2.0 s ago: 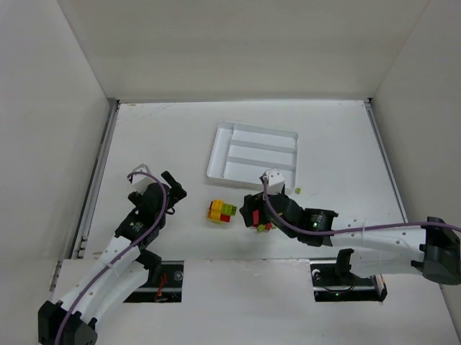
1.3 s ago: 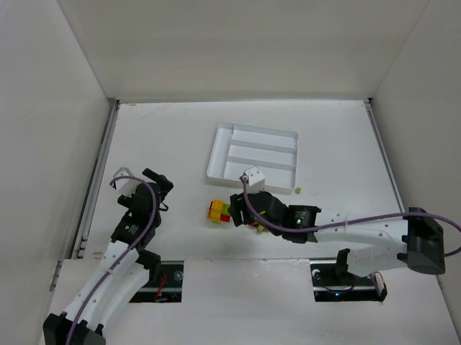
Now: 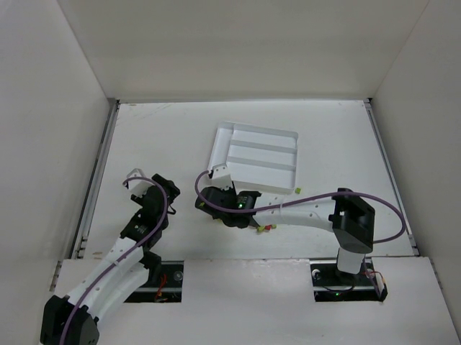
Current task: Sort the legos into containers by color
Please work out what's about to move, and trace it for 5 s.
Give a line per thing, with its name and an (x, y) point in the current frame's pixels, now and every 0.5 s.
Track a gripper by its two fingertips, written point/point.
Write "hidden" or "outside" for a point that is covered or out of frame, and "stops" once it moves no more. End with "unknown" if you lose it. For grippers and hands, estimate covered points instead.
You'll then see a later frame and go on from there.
rounded yellow lego brick: hidden hidden (225, 205) (228, 188) (226, 177) (221, 178) stops
small square yellow lego brick: hidden hidden hidden (236, 173) (232, 174) (226, 175) (224, 175) (223, 175) (223, 175) (223, 175) (226, 177)
flat red lego piece: hidden hidden hidden (237, 185) (233, 186) (227, 188) (223, 189) stops
red lego brick: hidden hidden hidden (224, 175) (220, 176) (213, 177) stops
yellow lego brick on lime green base: (215, 216) (215, 216) (222, 211) (225, 195) (221, 188) (216, 190) (213, 190) stops
robot's left gripper: (158, 191)/(170, 181) (159, 192)/(172, 182) (165, 194)/(181, 184) (188, 194)/(200, 184) (204, 192)/(214, 183) (207, 188)/(216, 180) (207, 186)/(215, 179) (204, 183)/(210, 178) (205, 184)/(211, 178) stops
robot's right gripper: (217, 205)/(228, 201) (217, 205)/(228, 201) (222, 203)/(230, 200) (232, 181)/(241, 180) (230, 175)/(237, 175) (223, 177)/(230, 178) (221, 179)/(227, 180) (219, 177)/(225, 178) (220, 175)/(226, 177) (221, 175)/(227, 177) (225, 177)/(230, 178)

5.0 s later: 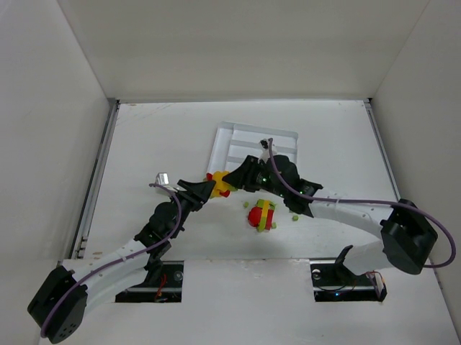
rounded yellow lego brick: (220, 180) (229, 168) (232, 167) (240, 168) (240, 174) (239, 180) (239, 181) (232, 179) (222, 170) (217, 166) (216, 167)
small square yellow lego brick: (226, 178) (236, 166) (239, 166) (247, 167) (246, 173) (246, 178) (246, 180) (240, 177) (230, 168) (226, 164) (224, 165)
square lime green lego brick: (232, 187) (230, 188) (230, 188) (225, 186) (224, 194) (223, 203) (219, 200) stops
flat red lego piece: (224, 190) (222, 190) (222, 190) (218, 188) (217, 196) (217, 205) stops
red lego brick: (212, 178) (213, 180) (213, 180) (208, 178) (208, 187) (208, 196) (205, 201) stops
yellow lego brick on lime green base: (212, 191) (212, 191) (212, 191) (207, 190) (208, 199) (209, 207) (206, 210) stops
robot's left gripper: (207, 185)/(213, 180) (207, 187)/(213, 182) (206, 186)/(212, 182) (202, 185)/(208, 180) (203, 192)/(209, 186) (204, 202)/(212, 197) (195, 211)/(210, 203) (188, 194)/(202, 188) (207, 181)/(215, 173) (208, 174)/(212, 167) (213, 174)/(216, 169)
robot's right gripper: (225, 177)/(230, 178) (234, 165)/(239, 168) (236, 165)/(242, 167) (244, 167)/(250, 167) (242, 174)/(249, 174) (241, 179)/(249, 179) (241, 179)/(249, 178) (239, 179)/(246, 178) (226, 167)/(230, 168) (228, 163)/(231, 165) (224, 166)/(227, 168)

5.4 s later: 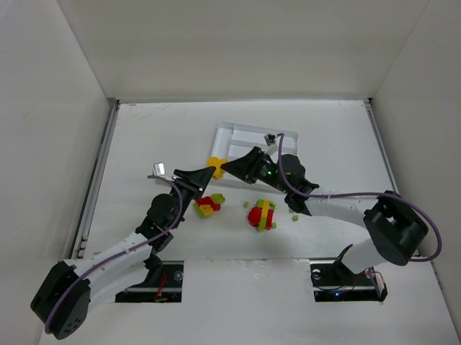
rounded yellow lego brick: (215, 167) (206, 168) (211, 179) (225, 173) (242, 170) (251, 170) (249, 173) stops
small square yellow lego brick: (223, 165) (239, 160) (248, 158) (255, 172) (259, 178) (260, 178) (261, 179) (262, 179) (262, 179) (262, 179) hidden
robot's left gripper: (211, 171)/(214, 167) (199, 170)/(201, 167) (204, 181)/(207, 177) (219, 173)/(225, 171) (237, 165)/(244, 164) (245, 170)/(253, 171) (237, 167)/(252, 168) (198, 190)/(215, 186) (191, 210)/(208, 202) (197, 209)/(208, 202) (199, 204)/(208, 199)
robot's right gripper: (221, 166)/(224, 168) (239, 160)/(242, 162) (243, 160)/(249, 162) (255, 170)/(264, 172) (264, 171)/(275, 173) (274, 175)/(284, 178) (270, 173)/(283, 176) (262, 181)/(273, 182) (259, 182)/(271, 183) (256, 184)/(268, 185) (245, 187)/(261, 187)

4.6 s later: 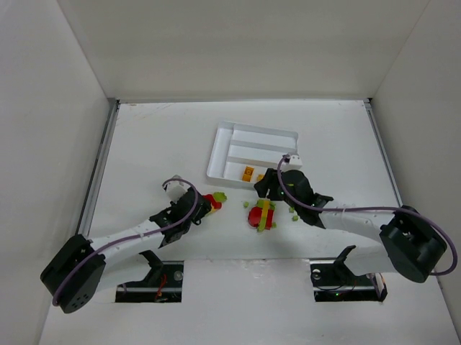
square lime green lego brick: (220, 197) (223, 195) (234, 198) hidden hidden (251, 188) (251, 191) (251, 193) (247, 189) (235, 185) (230, 183)
flat red lego piece: (215, 203) (218, 200) (228, 201) (229, 200) (233, 198) (243, 191) (245, 192) (244, 195) (241, 191) (227, 186) (223, 182)
red lego brick: (206, 198) (207, 196) (217, 196) (219, 195) (219, 195) (218, 194) (218, 200) (215, 206) stops
yellow lego brick on lime green base: (207, 208) (208, 205) (218, 205) (220, 204) (221, 205) (221, 204) (220, 210) (213, 215) stops
robot's left gripper: (199, 207)/(208, 201) (201, 203)/(210, 199) (212, 202)/(221, 199) (213, 201)/(223, 199) (214, 201)/(223, 199) (213, 199)/(222, 197) (212, 205)/(221, 203) (204, 213)/(218, 209) (201, 199)/(216, 194) (218, 186)/(227, 179) (219, 178)/(223, 174)
robot's right gripper: (255, 185)/(268, 185) (242, 187)/(259, 186) (227, 192)/(244, 188) (229, 197)/(244, 194) (231, 196)/(241, 195) (241, 188)/(251, 187) (246, 189)/(255, 189) (245, 191)/(254, 191) (242, 187)/(251, 187) (230, 182)/(236, 184) (225, 179)/(229, 183)

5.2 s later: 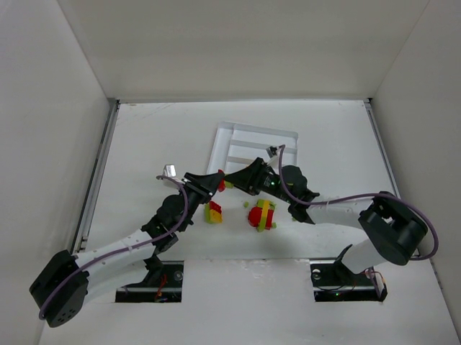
square lime green lego brick: (228, 182) (231, 185) (247, 173) (257, 152) hidden hidden (272, 154) stops
flat red lego piece: (221, 180) (223, 184) (211, 188) (224, 190) (227, 184) (233, 164) hidden hidden hidden hidden (246, 134)
robot's left gripper: (219, 176)/(222, 173) (219, 178)/(221, 175) (207, 183)/(210, 180) (220, 186)/(225, 184) (222, 181)/(227, 179) (227, 159)/(233, 157) (241, 138)/(247, 135) (245, 125)/(251, 123) (239, 130)/(246, 127) (237, 130)/(248, 126) (218, 132)/(231, 127)
robot's right gripper: (224, 178)/(228, 182) (229, 179)/(232, 183) (244, 167)/(248, 172) (258, 150)/(269, 153) (264, 154)/(275, 157) (266, 152)/(281, 157) (277, 171)/(282, 172) (273, 175)/(278, 177) (272, 174)/(278, 176) (270, 174)/(279, 176) (253, 184)/(260, 184)

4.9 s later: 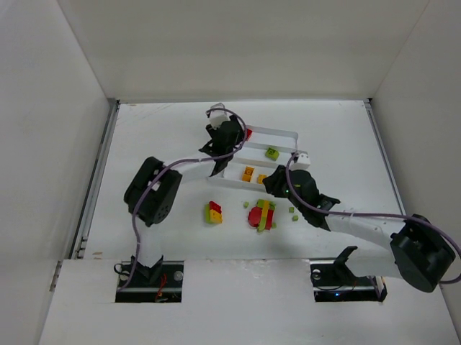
red lego brick: (215, 206) (215, 206) (215, 206) (215, 206) (216, 206) (216, 205) (222, 198) hidden hidden hidden (237, 190)
yellow lego brick on lime green base: (213, 215) (213, 215) (213, 215) (213, 215) (213, 215) (214, 214) (218, 204) hidden hidden hidden (226, 196)
robot's left gripper: (226, 133)/(239, 128) (183, 176)/(193, 171) (201, 211)/(219, 210) (200, 216)/(219, 215) (204, 214)/(216, 213) (207, 213)/(217, 212) (212, 204)/(222, 206) (219, 198)/(229, 202) (221, 199)/(232, 204) (220, 198)/(231, 202) (216, 193)/(227, 197)
robot's right gripper: (263, 180)/(269, 180) (220, 202)/(234, 196) (231, 188)/(247, 186) (232, 189)/(248, 187) (232, 191)/(248, 189) (229, 193)/(247, 191) (233, 184)/(241, 183) (225, 194)/(239, 192) (227, 194)/(235, 194) (228, 192)/(235, 193) (239, 185)/(245, 186)

